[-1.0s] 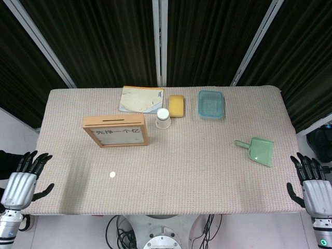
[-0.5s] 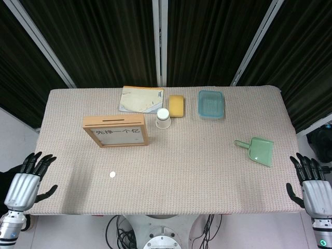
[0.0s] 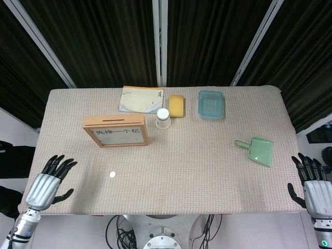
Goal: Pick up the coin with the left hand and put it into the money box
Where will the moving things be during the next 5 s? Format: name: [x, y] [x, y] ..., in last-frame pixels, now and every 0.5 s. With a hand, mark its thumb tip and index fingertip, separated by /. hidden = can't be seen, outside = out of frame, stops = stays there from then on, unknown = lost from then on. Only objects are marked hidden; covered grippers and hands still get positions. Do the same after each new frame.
left robot hand: [73, 190]/[77, 162] [94, 187]/[101, 164] [107, 184]/[113, 167] [109, 183]/[114, 169] [111, 182]/[114, 172] [111, 180]/[113, 173] [111, 180]/[113, 173] [111, 179]/[113, 173] [112, 177]/[114, 173] [114, 176]/[114, 172] [114, 174]/[113, 171]
right robot hand: [289, 183]/[292, 157] [291, 184]/[294, 157] [293, 185]/[296, 158] [294, 184]/[298, 158] [294, 184]/[298, 157] [294, 185]/[298, 158] [295, 185]/[299, 158] [295, 185]/[300, 158] [297, 185]/[302, 158] [298, 186]/[303, 159] [300, 186]/[305, 159]

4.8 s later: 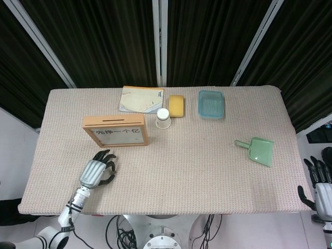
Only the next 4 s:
small silver coin: [115, 173] [114, 172] [114, 172] [96, 160] [93, 131] [103, 122] [111, 120] stops
left robot hand: [114, 175]/[114, 171] [114, 173]/[113, 171] [113, 174]/[112, 171] [95, 162]/[93, 160] [92, 134]/[91, 131] [103, 123]/[101, 121] [111, 121]/[109, 118] stops

